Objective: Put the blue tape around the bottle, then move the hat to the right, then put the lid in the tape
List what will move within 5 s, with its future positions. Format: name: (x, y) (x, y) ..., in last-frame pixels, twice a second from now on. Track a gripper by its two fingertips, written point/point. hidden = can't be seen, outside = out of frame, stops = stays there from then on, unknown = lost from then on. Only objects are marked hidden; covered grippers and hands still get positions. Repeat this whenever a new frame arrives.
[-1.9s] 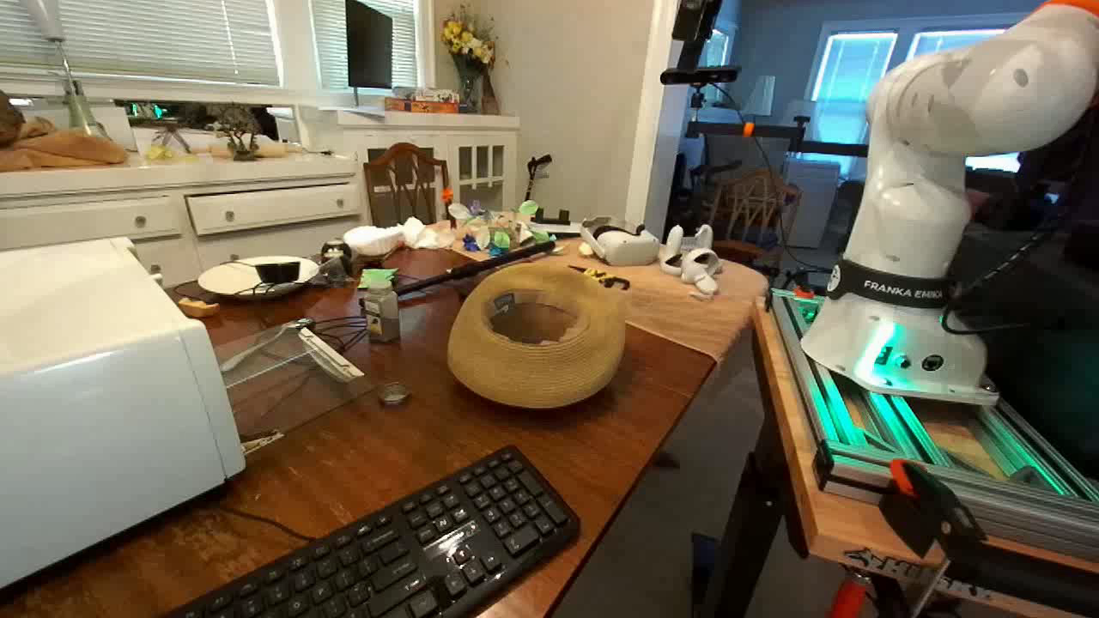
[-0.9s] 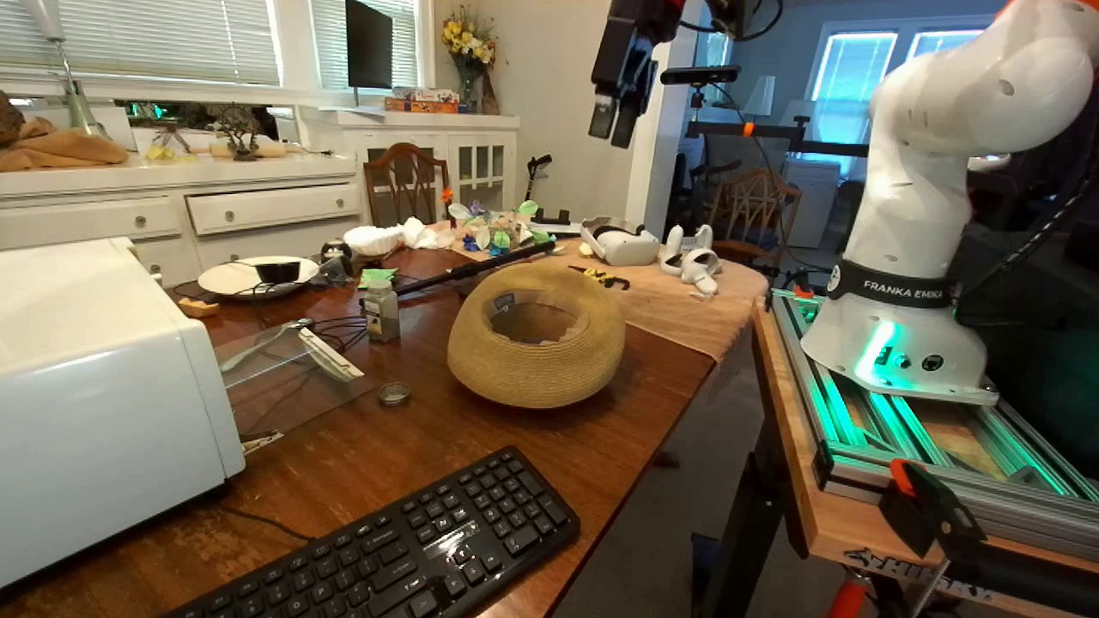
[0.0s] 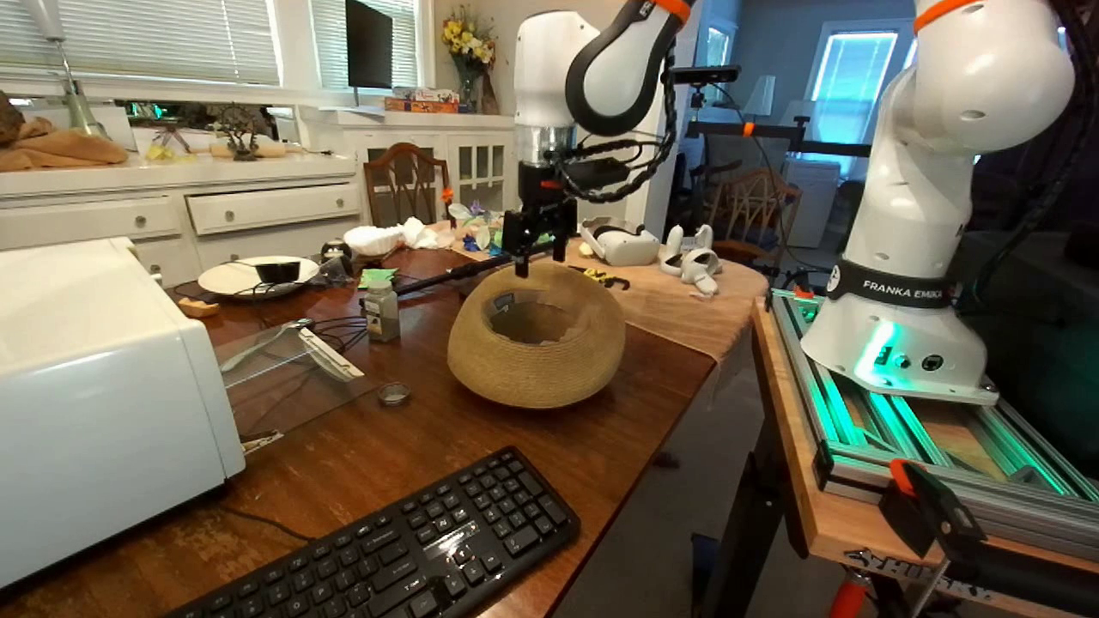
blue tape roll: hidden hidden hidden hidden (512, 294) (524, 259) (546, 201) (542, 191) (463, 222) (394, 250) (379, 268)
gripper: (556, 261)/(523, 276) (563, 316)/(531, 338) (570, 358)/(542, 379) (552, 360)/(542, 366) (544, 321)/(535, 325) (547, 244)/(538, 245) (578, 196)/(568, 197) (578, 197)/(568, 198) (499, 228)/(487, 228) (425, 261)/(414, 261) (416, 273)/(406, 274)

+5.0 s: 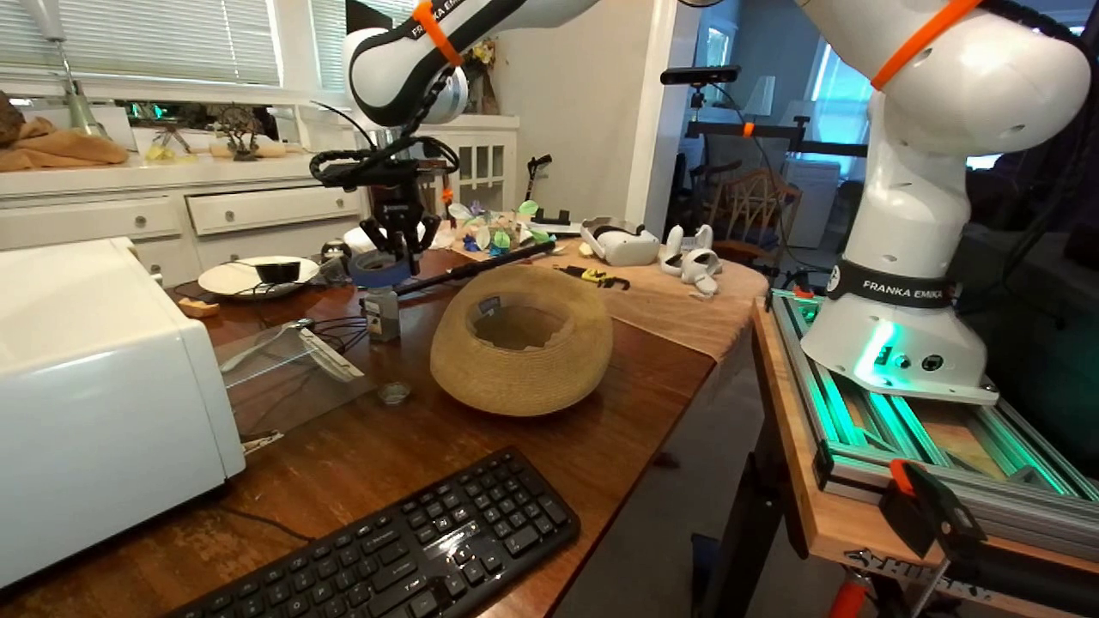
blue tape roll: (379, 268) (383, 270) (385, 273) (378, 276) (385, 272) (390, 271) (390, 274) (389, 277) (383, 279) (377, 282) (375, 292)

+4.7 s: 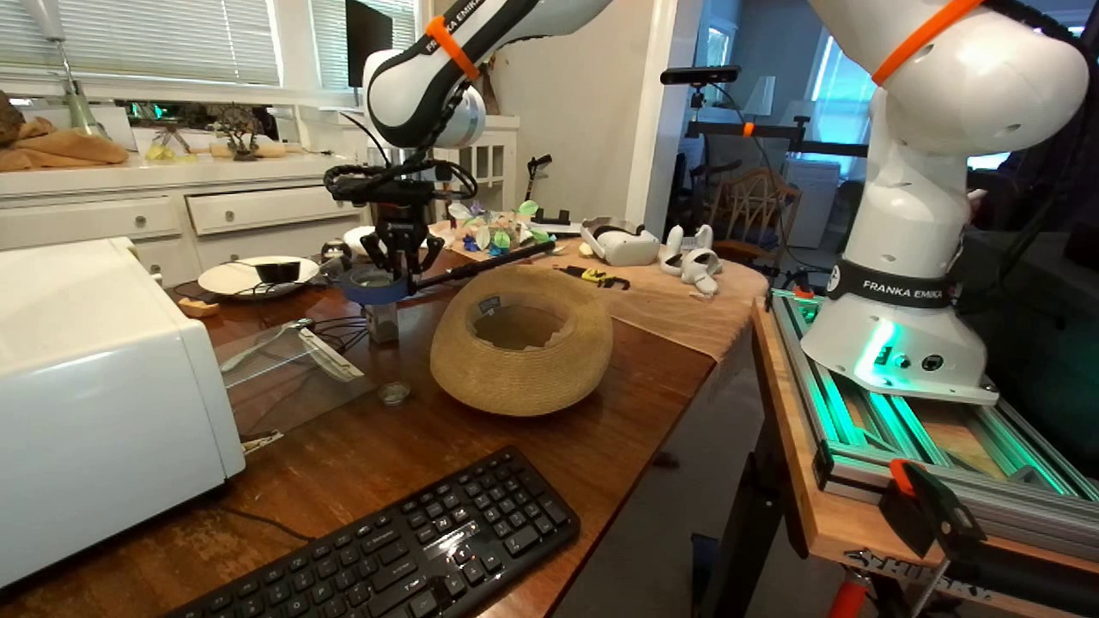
blue tape roll: (374, 283) (376, 300) (378, 318) (379, 331) stops
straw hat: (522, 340) (522, 340) (522, 340) (522, 340) (522, 340) (523, 340) (529, 342) (534, 343) (540, 344) (537, 332) (503, 268)
gripper: (412, 294)/(402, 294) (411, 292)/(401, 292) (417, 295)/(405, 294) (429, 290)/(391, 289) (445, 262)/(394, 264) (508, 272)/(458, 286) (524, 318)/(474, 334) (507, 315)/(457, 326) (509, 312)/(458, 322) (512, 323)/(487, 329) (494, 281)/(489, 282)

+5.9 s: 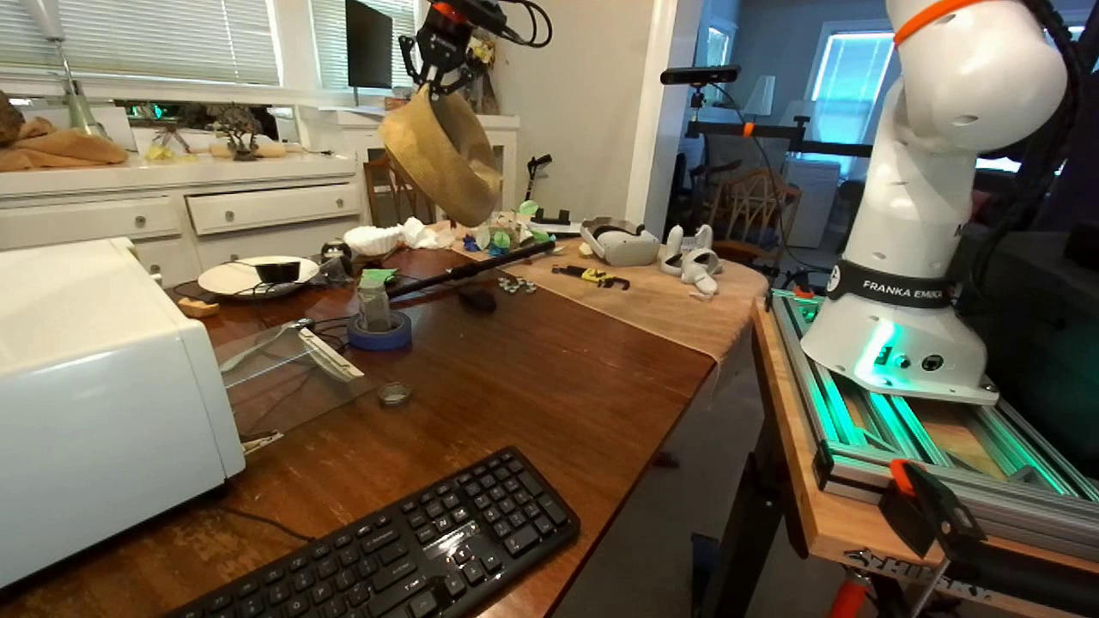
straw hat: (443, 156) (419, 150) (414, 136) (414, 133) (407, 135) (422, 131) (433, 117) (461, 121) (492, 137) (502, 160) (498, 177)
gripper: (422, 112)/(417, 110) (406, 105)/(402, 102) (406, 90)/(402, 85) (406, 89)/(402, 84) (403, 89)/(401, 84) (412, 89)/(407, 61) (426, 71)/(417, 29) (455, 79)/(439, 41) (487, 95)/(470, 61) (498, 120)/(484, 85) (490, 135)/(477, 100)

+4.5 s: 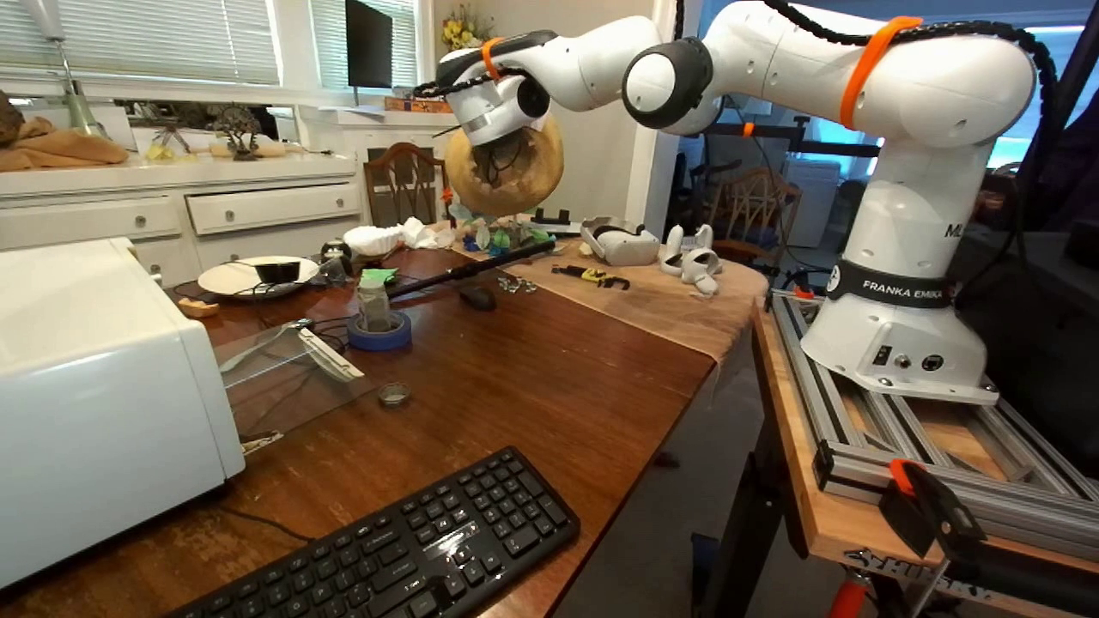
straw hat: (503, 161) (498, 179) (493, 197) (487, 213) stops
gripper: (498, 121)/(484, 87) (489, 136)/(477, 101) (487, 161)/(473, 128) (499, 188)/(477, 161) (501, 176)/(471, 155) (528, 164)/(492, 152) (540, 161)/(501, 154) (535, 170)/(496, 163) (532, 176)/(494, 170) (529, 211)/(492, 210) (534, 291)/(507, 298)

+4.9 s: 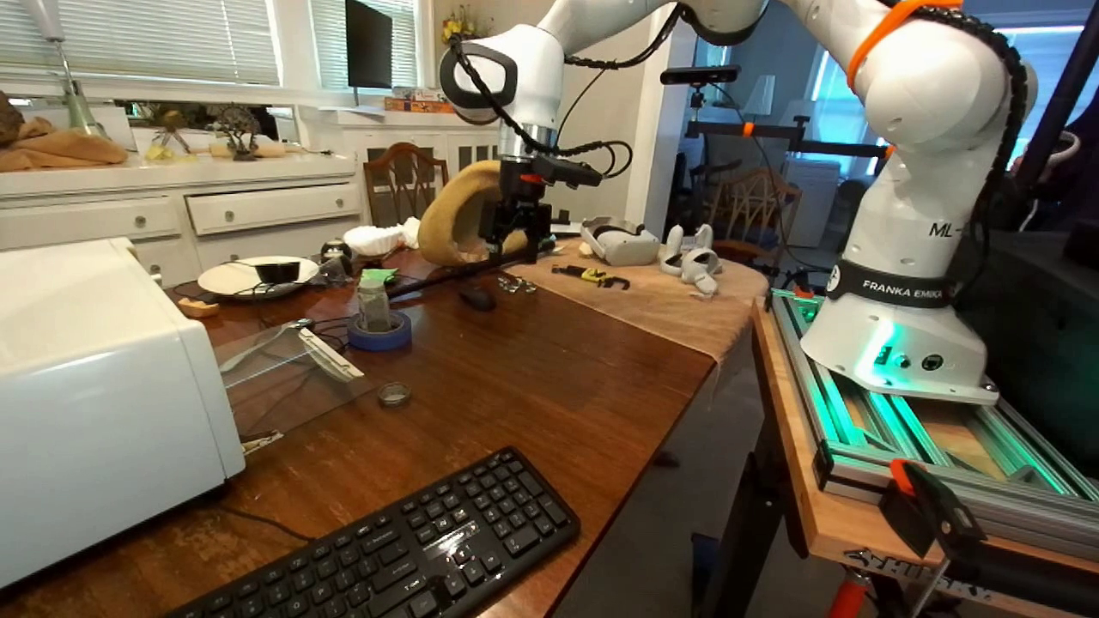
small round metal lid: (393, 395) (393, 395) (393, 395) (393, 395) (393, 395) (393, 395) (393, 395) (395, 394) (400, 390) (403, 368) (386, 299)
gripper: (530, 269)/(498, 274) (525, 333)/(510, 351) (453, 330)/(449, 365) (438, 324)/(436, 361) (426, 340)/(427, 377) (410, 368)/(409, 405) (388, 372)/(381, 410) (384, 379)/(376, 410) (404, 373)/(398, 396) (413, 367)/(409, 386) (394, 277)/(385, 293)

